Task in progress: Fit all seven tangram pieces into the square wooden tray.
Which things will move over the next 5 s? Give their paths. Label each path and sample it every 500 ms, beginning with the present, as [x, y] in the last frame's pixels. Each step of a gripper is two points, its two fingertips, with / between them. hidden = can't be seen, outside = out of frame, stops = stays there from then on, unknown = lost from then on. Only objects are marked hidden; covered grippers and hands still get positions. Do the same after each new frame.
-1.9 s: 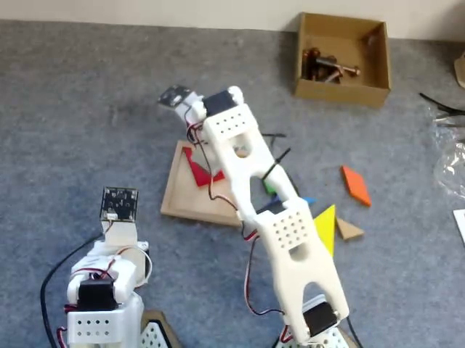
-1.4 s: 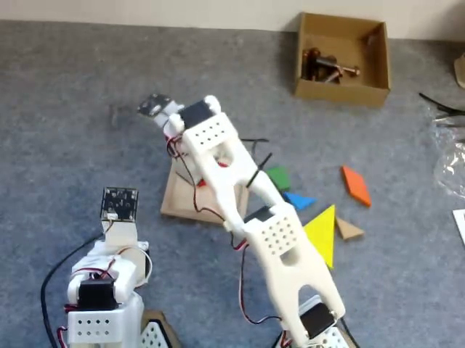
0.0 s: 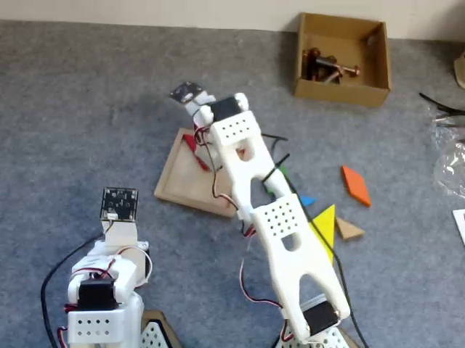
square wooden tray: [205, 172] [205, 172] [208, 172] [220, 169] [235, 168] stops
large red triangle: [211, 152] [211, 152] [213, 152] [225, 149] [240, 148] stops
green square: [275, 179] [275, 179] [276, 179] [279, 179] [286, 179] stops
right gripper: [216, 170]/[228, 163] [225, 171]/[237, 164] [235, 169]/[248, 162] [249, 164]/[263, 158] [275, 148]/[290, 144] [306, 137]/[322, 135] [324, 150]/[341, 148] [338, 167]/[355, 167] [352, 185]/[370, 186] [341, 214]/[360, 214] [324, 246]/[345, 243]

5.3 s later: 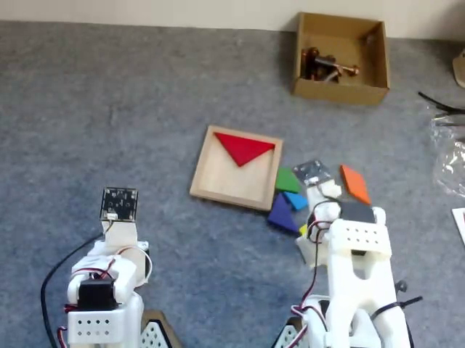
right gripper: [314, 265]/[336, 261] [313, 262]/[336, 257] [311, 265]/[336, 260] [310, 263]/[337, 258] [309, 260]/[337, 254] [307, 258]/[336, 252] [308, 256]/[338, 249] [316, 246]/[348, 241] [319, 231]/[352, 226] [321, 221]/[355, 217] [322, 225]/[355, 219]

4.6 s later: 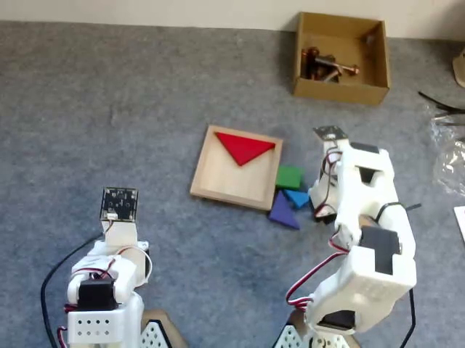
right gripper: [322, 220]/[355, 215] [322, 226]/[355, 220] [322, 231]/[355, 224] [326, 226]/[360, 219] [325, 210]/[359, 202] [325, 194]/[359, 185] [329, 194]/[363, 185] [327, 199]/[360, 188] [319, 199]/[355, 191] [311, 203]/[350, 198] [311, 204]/[352, 201]

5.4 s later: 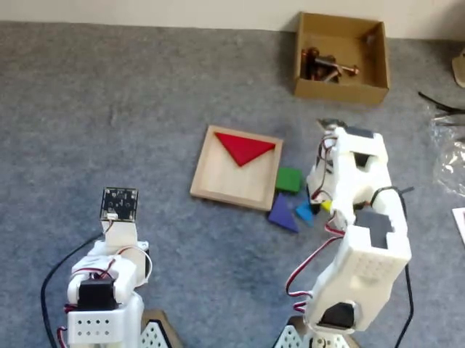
large yellow triangle: [341, 199] [341, 199] [340, 198] [339, 196] [337, 195] [336, 194] [337, 194] [338, 194] [338, 194] [334, 194] [332, 194]
right gripper: [315, 210]/[357, 207] [316, 210]/[358, 207] [315, 209]/[357, 206] [313, 209]/[357, 206] [311, 206]/[354, 204] [310, 199]/[352, 199] [312, 199]/[353, 200] [314, 198]/[355, 202] [314, 197]/[354, 201] [310, 200]/[349, 196] [309, 201]/[346, 194]

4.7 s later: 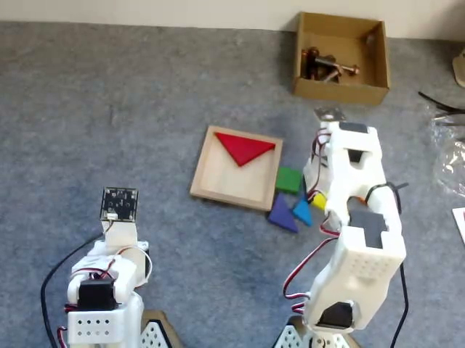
large yellow triangle: [332, 194] [332, 194] [333, 194] [334, 194] [334, 194] [335, 194] [335, 193] [332, 191] [326, 187] [328, 168] [335, 164]
orange parallelogram: [356, 185] [356, 185] [356, 185] [356, 185] [356, 185] [356, 185] [356, 185] hidden hidden hidden [372, 183]
right gripper: [309, 201]/[347, 194] [309, 202]/[345, 194] [309, 202]/[347, 196] [311, 205]/[351, 199] [311, 206]/[351, 200] [311, 203]/[351, 199] [311, 201]/[348, 196] [313, 202]/[343, 196] [316, 205]/[337, 198] [328, 197]/[345, 193] [341, 192]/[357, 190]

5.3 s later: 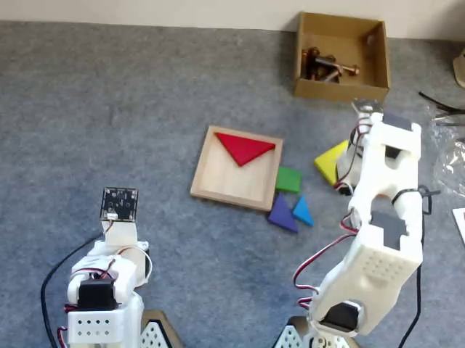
right gripper: [344, 193]/[360, 191] [328, 154]/[357, 155] [322, 152]/[354, 158] [316, 150]/[351, 161] [312, 149]/[348, 163] [309, 151]/[345, 164] [307, 152]/[343, 165] [306, 152]/[341, 165] stops

